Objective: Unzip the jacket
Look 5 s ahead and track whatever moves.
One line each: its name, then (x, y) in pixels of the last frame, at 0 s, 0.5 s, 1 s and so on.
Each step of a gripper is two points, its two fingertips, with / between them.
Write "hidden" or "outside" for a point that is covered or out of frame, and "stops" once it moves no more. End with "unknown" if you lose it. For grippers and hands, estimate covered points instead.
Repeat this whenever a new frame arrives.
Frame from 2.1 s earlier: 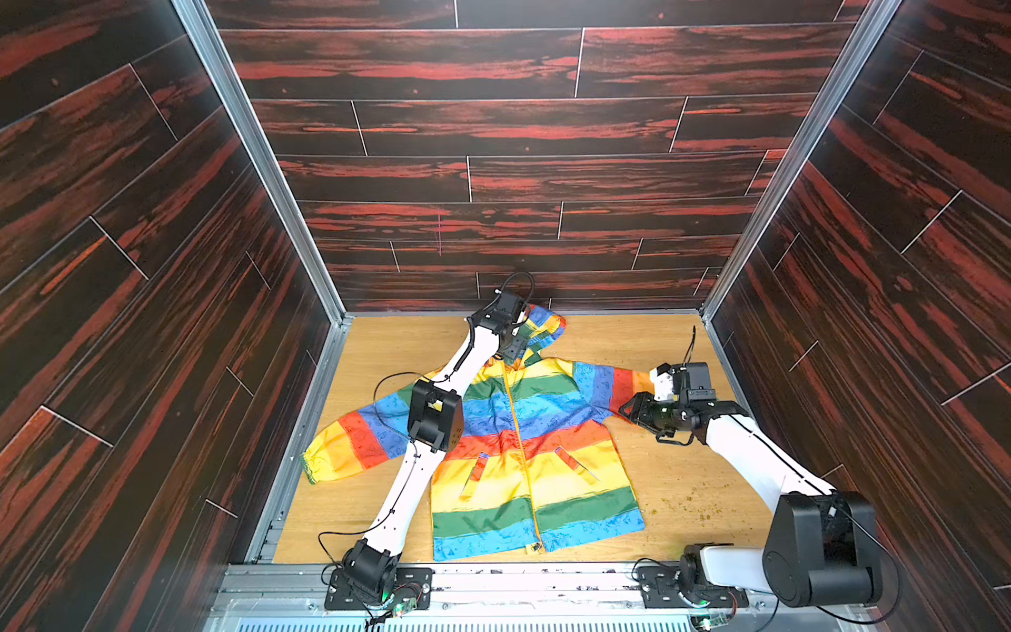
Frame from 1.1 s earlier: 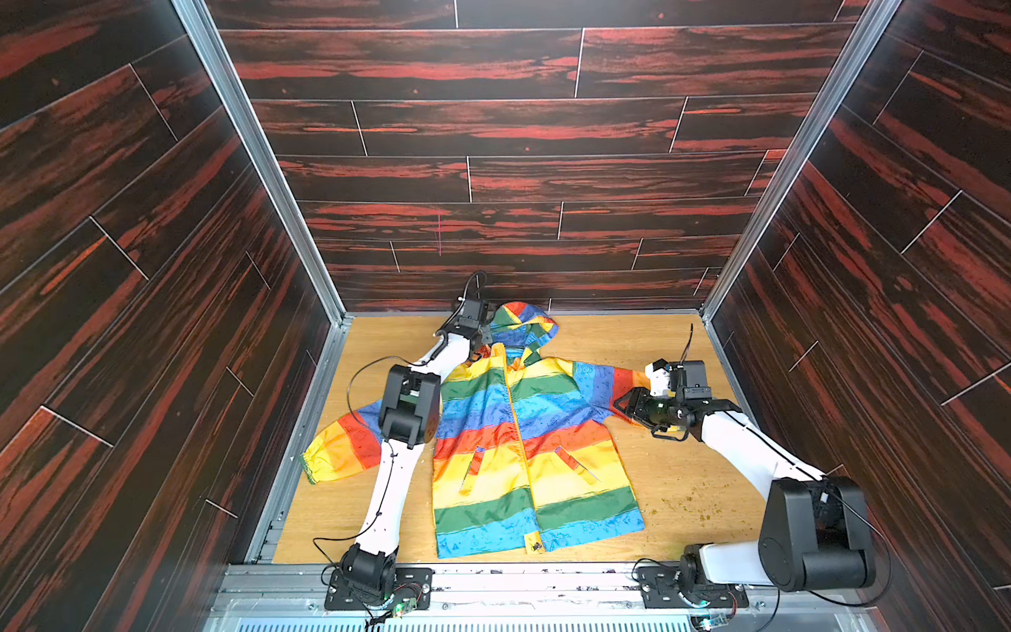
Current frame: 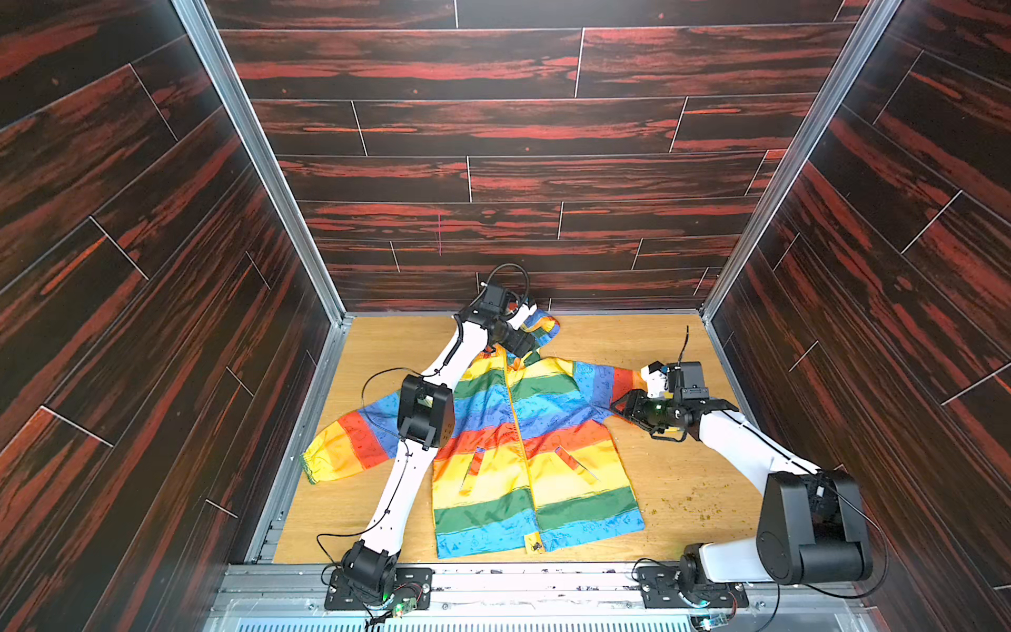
robot's left gripper: (510, 331)/(532, 346) (501, 323)/(520, 340) (499, 325)/(505, 329) (477, 309)/(477, 309) (451, 302)/(458, 302) (408, 311)/(415, 305) (465, 287)/(467, 285) (474, 329)/(477, 327) (400, 330)/(426, 321) (402, 442)/(420, 431) (406, 481)/(421, 470)
robot's right gripper: (611, 407)/(623, 414) (610, 411)/(623, 418) (609, 413)/(622, 421) (607, 413)/(619, 420) (603, 413)/(616, 420) (601, 410)/(613, 417) (600, 411)/(611, 418) (588, 405)/(600, 411) (541, 459)/(556, 461) (528, 511)/(544, 511) (530, 522)/(543, 519)

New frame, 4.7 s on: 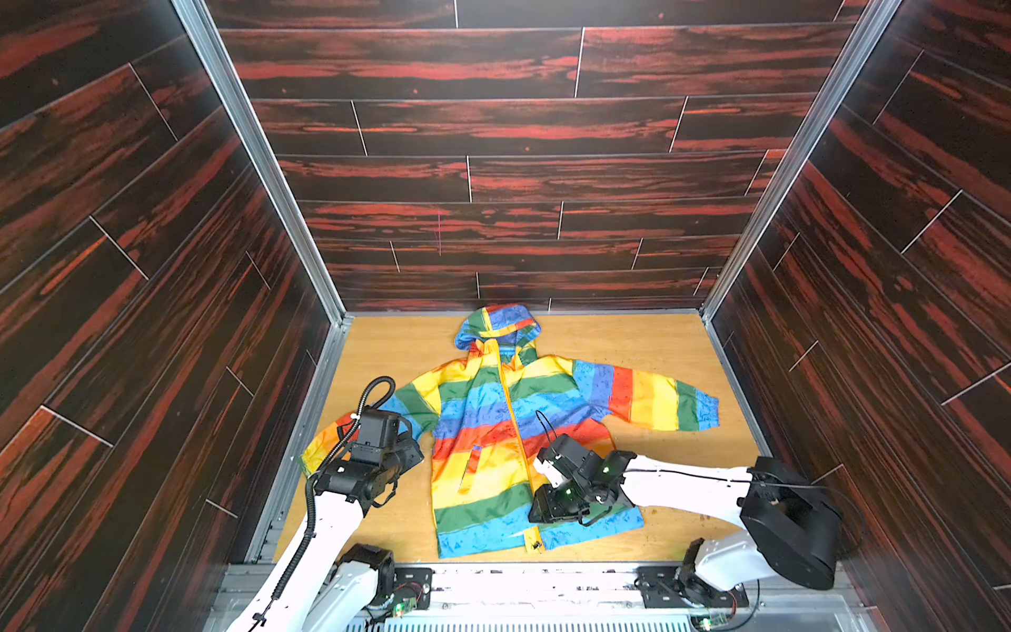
robot's left gripper: (400, 457)/(417, 446) (411, 485)/(425, 474) (433, 495)/(445, 487) (431, 491)/(431, 491) (439, 483)/(439, 483) (451, 491)/(451, 491) (445, 497)/(445, 497) (442, 494)/(442, 494) (433, 496)/(433, 496) stops
robot's right gripper: (530, 520)/(545, 518) (530, 528)/(543, 524) (536, 527)/(536, 527) (528, 549)/(543, 536) (545, 527)/(559, 520) (525, 528)/(527, 528) (520, 543)/(534, 537) (544, 547)/(556, 533) (533, 538)/(544, 521) (529, 541)/(539, 525) (539, 524)/(539, 524)

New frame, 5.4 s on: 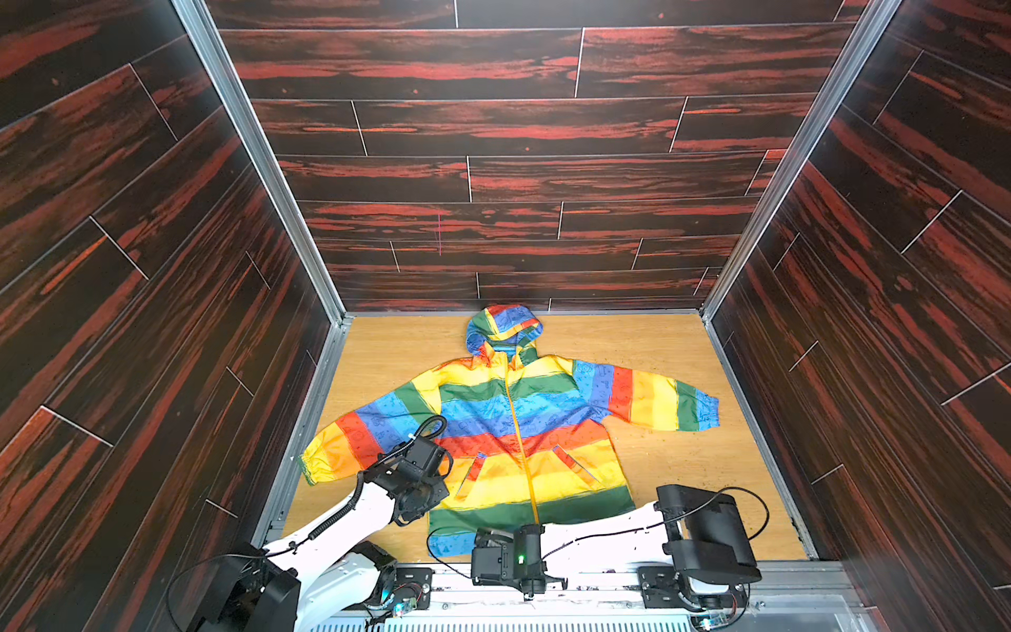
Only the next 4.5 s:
robot's left gripper: (432, 496)/(432, 496) (430, 494)/(430, 494) (429, 470)/(430, 470) (422, 418)/(456, 410) (418, 386)/(438, 374) (398, 422)/(404, 416) (381, 442)/(385, 438) (354, 407)/(374, 390) (317, 390)/(357, 370) (321, 412)/(356, 388)
robot's right gripper: (536, 552)/(538, 543) (535, 570)/(550, 551) (528, 512)/(528, 512) (527, 497)/(534, 494) (518, 350)/(521, 351) (496, 357)/(497, 359) (507, 365)/(509, 366) (508, 351)/(512, 351) (604, 343)/(630, 332) (658, 412)/(697, 419)

